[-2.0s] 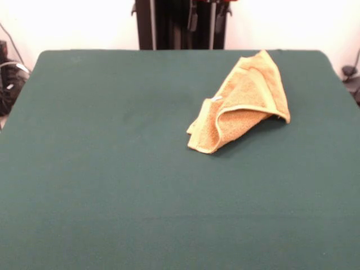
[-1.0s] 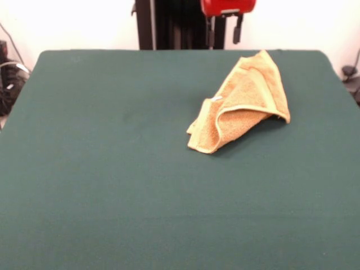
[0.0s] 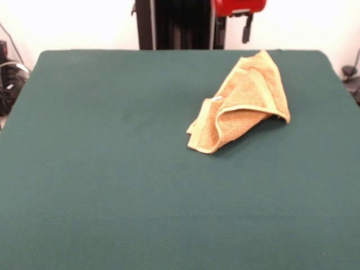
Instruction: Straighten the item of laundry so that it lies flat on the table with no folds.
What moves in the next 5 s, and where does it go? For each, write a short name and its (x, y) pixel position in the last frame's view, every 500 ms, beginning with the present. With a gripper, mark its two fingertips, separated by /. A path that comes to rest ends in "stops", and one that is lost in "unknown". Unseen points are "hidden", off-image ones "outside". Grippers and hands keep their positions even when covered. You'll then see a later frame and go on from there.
gripper: (247, 41)/(229, 43) (257, 39)/(238, 42) (259, 39)/(241, 42) (263, 40)/(245, 43) (262, 43)/(244, 45) (268, 44)/(250, 47) (268, 47)/(250, 50) (263, 52)/(245, 54) (263, 53)/(245, 55) (266, 54)/(248, 55) (268, 55)/(250, 57)

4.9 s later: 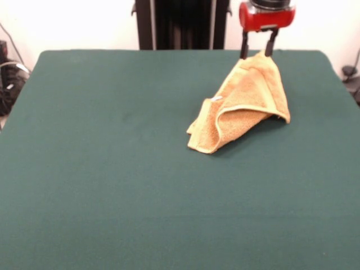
gripper: (268, 55)/(250, 57) (268, 58)/(249, 59) (263, 60)/(245, 61) (266, 61)/(247, 61) (268, 62)/(248, 61) (267, 62)/(248, 62) (266, 63)/(247, 63) (262, 66)/(244, 66) (261, 68)/(243, 68) (261, 71)/(243, 71) (262, 73)/(244, 72)

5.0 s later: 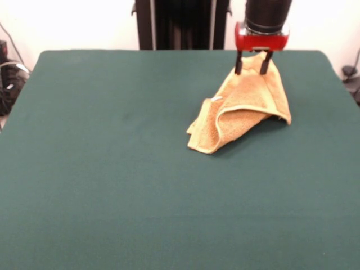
gripper: (262, 73)/(244, 72) (263, 74)/(244, 74) (264, 78)/(246, 78) (264, 77)/(246, 76) (265, 79)/(247, 79) (258, 82)/(240, 81) (259, 83)/(241, 82) (263, 81)/(245, 80) (269, 82)/(251, 80) (274, 87)/(255, 86) (275, 88)/(255, 87)

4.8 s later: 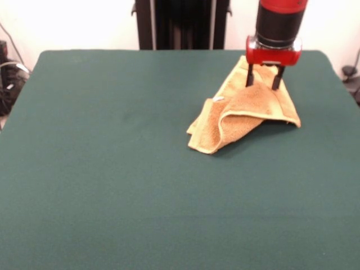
gripper: (275, 88)/(255, 87) (275, 88)/(255, 86) (277, 86)/(257, 85) (269, 85)/(269, 85) (268, 84)/(268, 84) (267, 82)/(267, 82) (265, 81)/(265, 81) (273, 82)/(253, 80) (271, 82)/(251, 80) (269, 82)/(249, 80) (274, 88)/(254, 85)

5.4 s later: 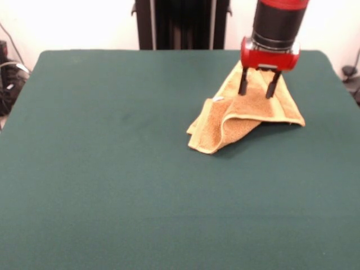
orange towel: (246, 105) (247, 105) (247, 107) (247, 109) (247, 110) (247, 111) (247, 111) (248, 111) (249, 111) stops
gripper: (268, 96)/(248, 94) (266, 102)/(246, 99) (266, 109)/(246, 106) (264, 117)/(244, 115) (261, 123)/(241, 120) (262, 122)/(242, 119) (262, 122)/(242, 119) (262, 122)/(242, 120) (264, 125)/(244, 123) (265, 127)/(245, 124) (267, 128)/(247, 125)

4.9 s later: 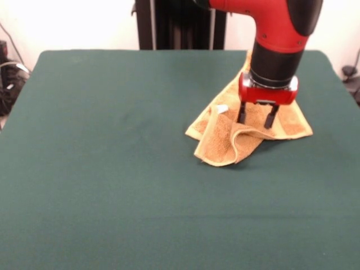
orange towel: (250, 111) (251, 112) (253, 113) (253, 113) (254, 113) (255, 113) (255, 113) (259, 112) (265, 111) (269, 112) (269, 112)
gripper: (267, 127)/(246, 125) (270, 130)/(249, 128) (272, 132)/(252, 130) (274, 134)/(253, 132) (277, 135)/(256, 133) (279, 135)/(258, 134) (280, 136)/(259, 134) (289, 136)/(267, 135) (307, 137)/(285, 137) (317, 137)/(294, 137) (318, 138)/(295, 137)

